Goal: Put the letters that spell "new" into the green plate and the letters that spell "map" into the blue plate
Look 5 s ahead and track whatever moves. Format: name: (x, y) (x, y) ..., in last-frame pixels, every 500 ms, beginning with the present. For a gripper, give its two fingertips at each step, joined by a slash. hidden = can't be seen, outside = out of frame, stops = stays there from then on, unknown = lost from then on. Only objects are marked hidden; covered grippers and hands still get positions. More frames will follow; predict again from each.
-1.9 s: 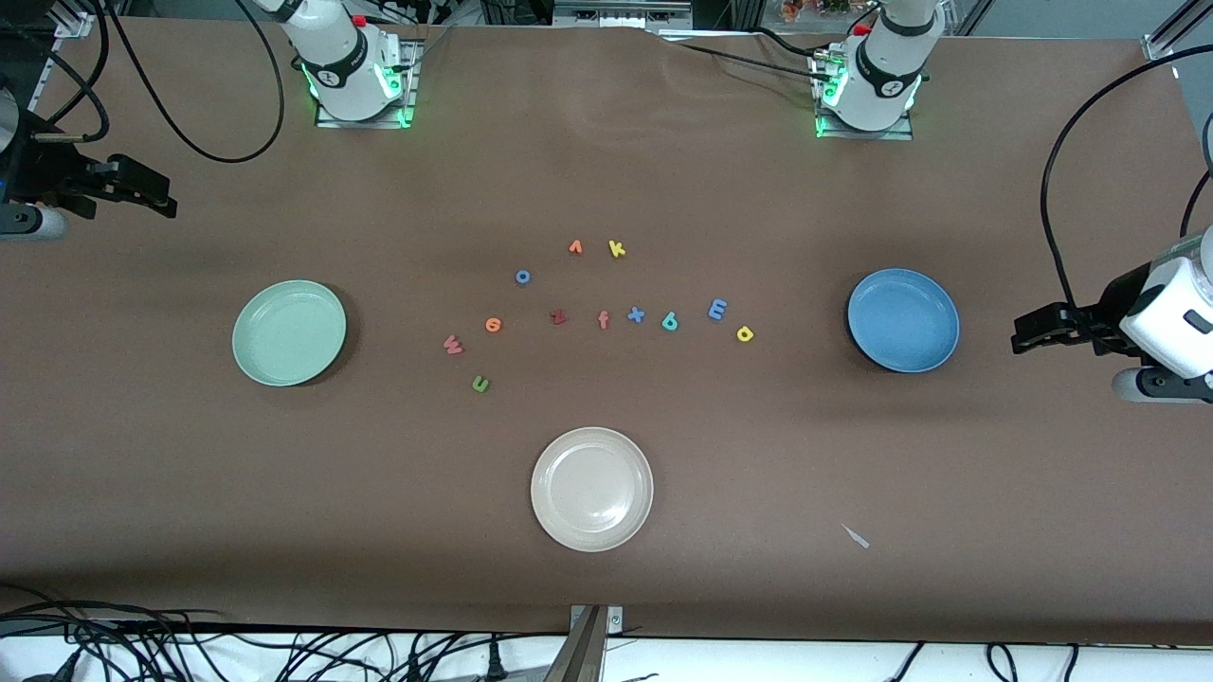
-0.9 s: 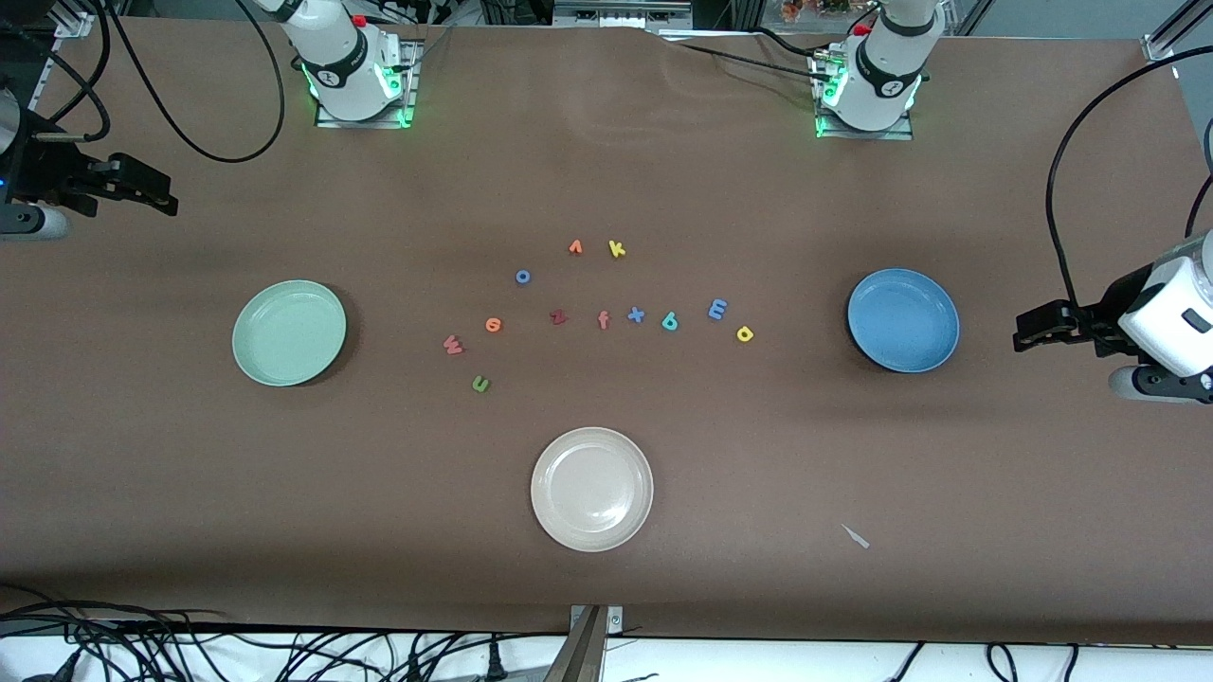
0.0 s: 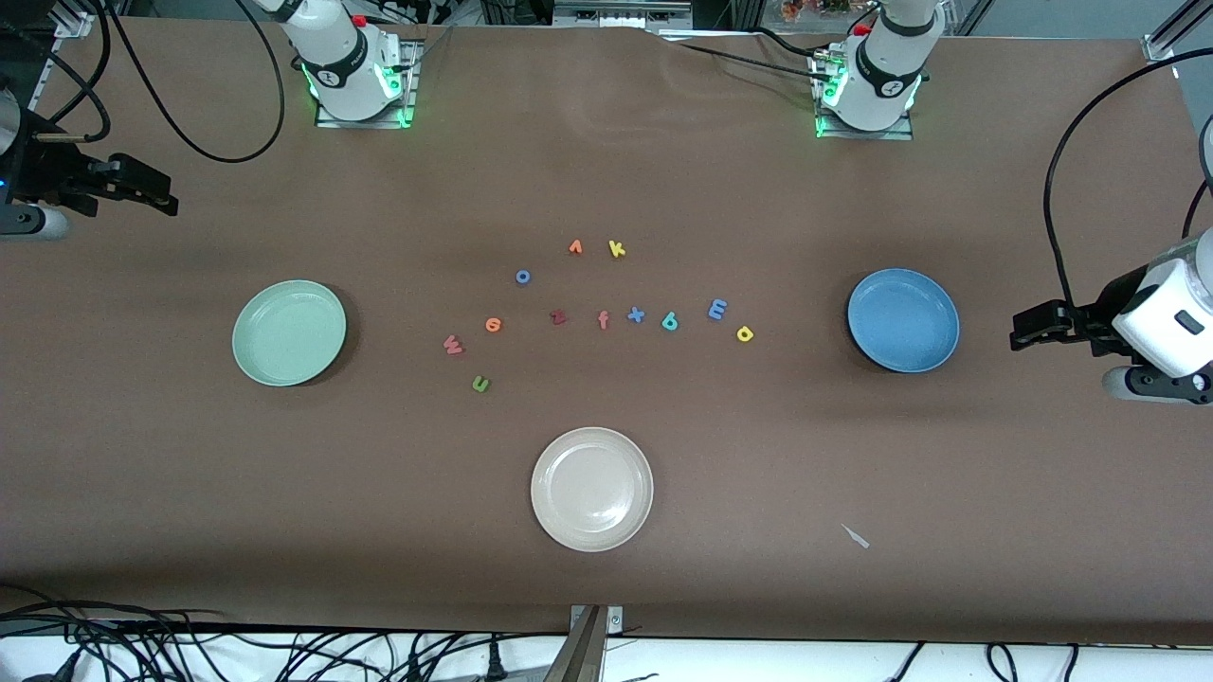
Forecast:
robot's left gripper: (1015, 342)/(1090, 347) (1015, 342)/(1090, 347) (1014, 342)/(1090, 347) (1014, 342)/(1090, 347) (1014, 342)/(1090, 347) (1014, 342)/(1090, 347) (1014, 342)/(1090, 347) (1014, 342)/(1089, 347) (1013, 342)/(1089, 347) (1008, 341)/(1083, 347) (947, 345)/(1017, 346)
robot's right gripper: (99, 210)/(173, 209) (100, 210)/(173, 210) (100, 211)/(173, 210) (100, 210)/(174, 210) (103, 205)/(176, 204) (103, 205)/(176, 204) (104, 205)/(176, 204) (104, 204)/(176, 204) (104, 204)/(176, 204) (104, 204)/(177, 204) (139, 220)/(210, 216)

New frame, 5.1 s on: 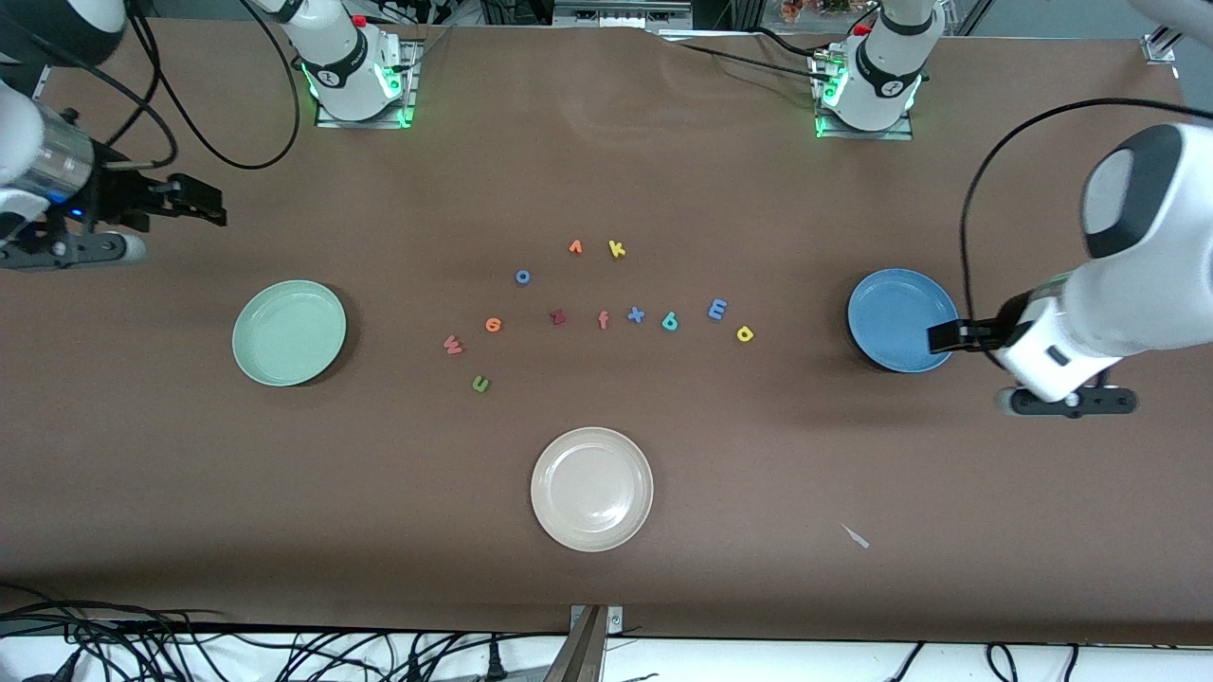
robot's left gripper: (935, 345)/(1003, 344) (847, 360)/(901, 341) (775, 371)/(819, 341) (746, 362)/(779, 333) (744, 351)/(771, 325) (735, 347)/(761, 321) (736, 345)/(761, 320) (734, 349)/(758, 324) (736, 344)/(751, 329) (742, 345)/(752, 335) (809, 350)/(822, 342)
robot's right gripper: (148, 224)/(219, 219) (251, 282)/(313, 271) (329, 315)/(386, 304) (391, 329)/(443, 317) (402, 338)/(449, 319) (411, 351)/(456, 329) (423, 358)/(463, 336) (435, 361)/(466, 342) (445, 359)/(457, 351) (423, 354)/(435, 347) (347, 344)/(361, 339)

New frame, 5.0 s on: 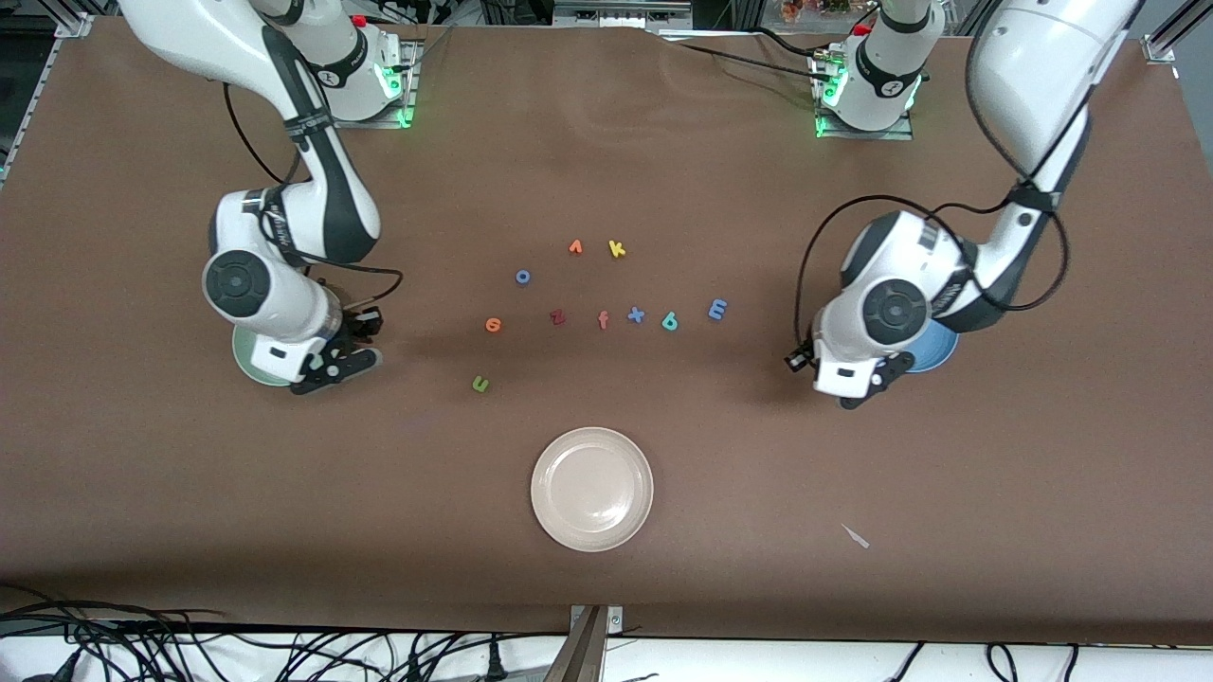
robot's left gripper: (805, 351)/(818, 342) (901, 338)/(916, 332) (931, 329)/(945, 326) (930, 327)/(945, 324) (918, 337)/(951, 332) (859, 333)/(910, 321) (751, 314)/(800, 301) (705, 307)/(752, 298) (699, 312)/(743, 305) stops
robot's right gripper: (350, 345)/(365, 339) (297, 331)/(312, 327) (281, 335)/(308, 330) (304, 338)/(356, 341) (386, 341)/(434, 359) (427, 357)/(470, 382) (446, 365)/(488, 389) (455, 371)/(492, 392) (473, 379)/(491, 389) (475, 382)/(487, 388) (424, 369)/(438, 373)

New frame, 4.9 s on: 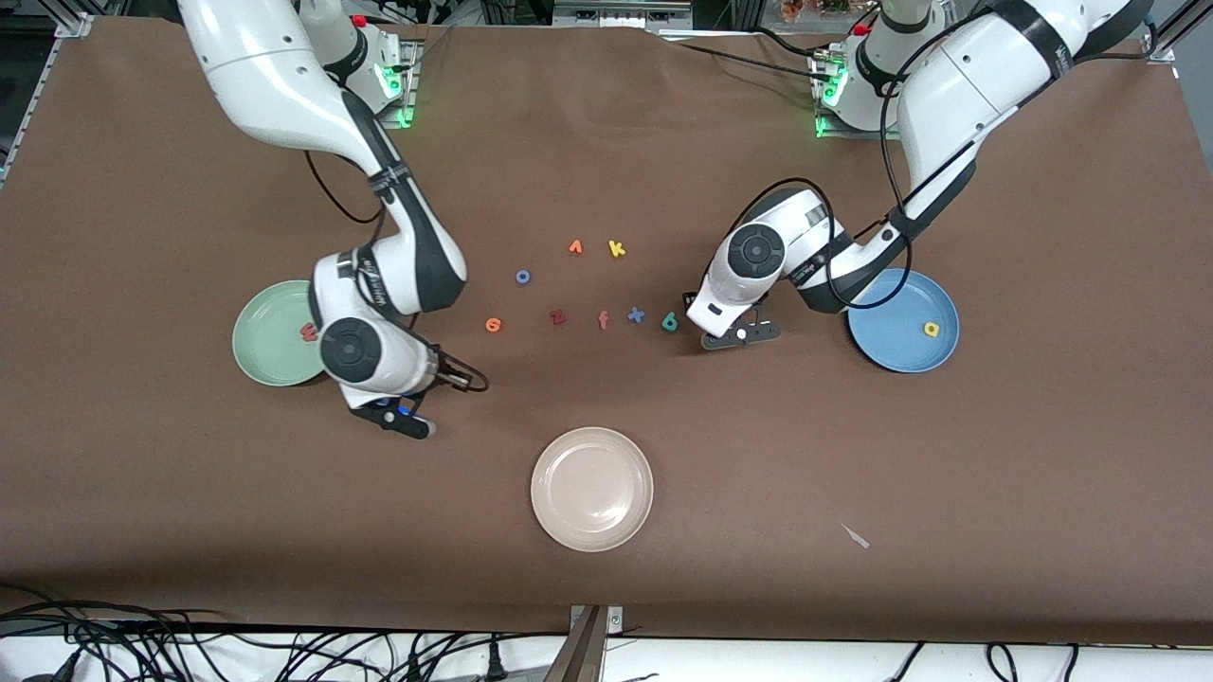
robot's left gripper: (699, 309)/(737, 303) (705, 313)/(730, 309) (708, 313)/(724, 310) (715, 318)/(730, 315) (766, 331)/(783, 326) (892, 329)/(910, 326) (915, 324)/(932, 323) (898, 333)/(942, 329) (828, 330)/(878, 315) (716, 337)/(757, 310) (671, 339)/(706, 309)
robot's right gripper: (439, 372)/(452, 377) (383, 342)/(397, 344) (315, 316)/(329, 316) (277, 312)/(305, 311) (311, 315)/(360, 320) (395, 317)/(441, 331) (451, 325)/(494, 345) (466, 323)/(503, 340) (472, 323)/(504, 337) (482, 326)/(504, 335) (489, 328)/(502, 333)

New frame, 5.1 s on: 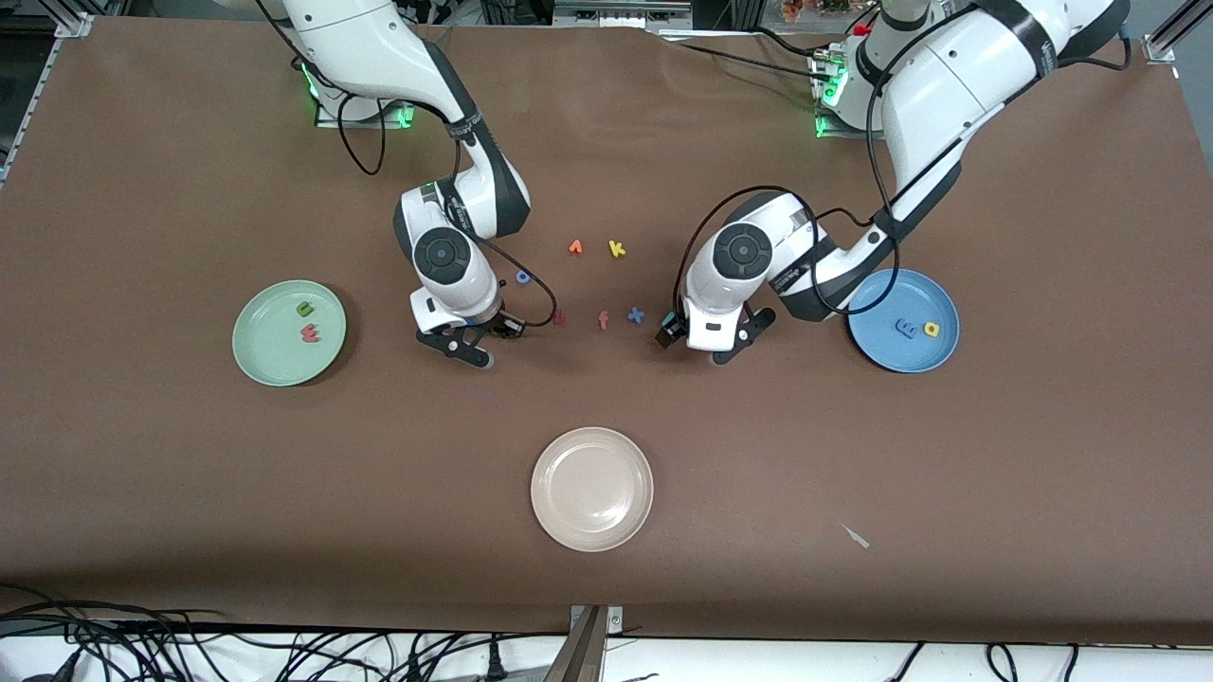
teal letter p: (669, 322) hidden hidden hidden hidden hidden hidden hidden hidden (872, 341) (872, 340)
robot's left gripper: (669, 337)/(704, 308) (661, 333)/(690, 309) (666, 331)/(684, 315) (663, 328)/(680, 313) (661, 325)/(675, 313) (666, 331)/(679, 320) (731, 335)/(746, 325) (854, 335)/(872, 328) (869, 338)/(890, 331) (880, 365)/(931, 347) (895, 381)/(954, 361)
robot's right gripper: (489, 328)/(502, 333) (468, 331)/(482, 336) (384, 333)/(400, 335) (285, 328)/(302, 329) (269, 326)/(303, 329) (261, 324)/(317, 326) (274, 315)/(332, 316) (274, 311)/(336, 307) (195, 270)/(265, 264) (115, 215)/(192, 213) (96, 217)/(170, 218)

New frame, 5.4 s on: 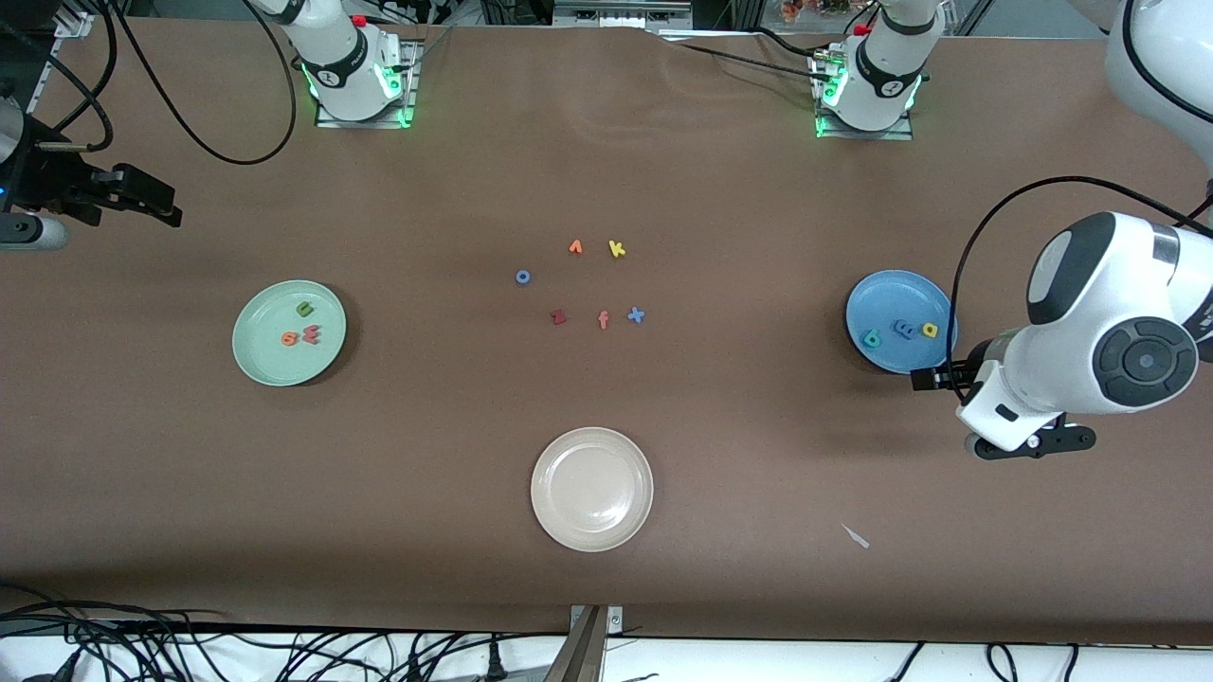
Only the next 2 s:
robot's left gripper: (924, 377)/(990, 368) (952, 369)/(1019, 364) (983, 360)/(1052, 356) (992, 344)/(1061, 343) (991, 342)/(1060, 342)

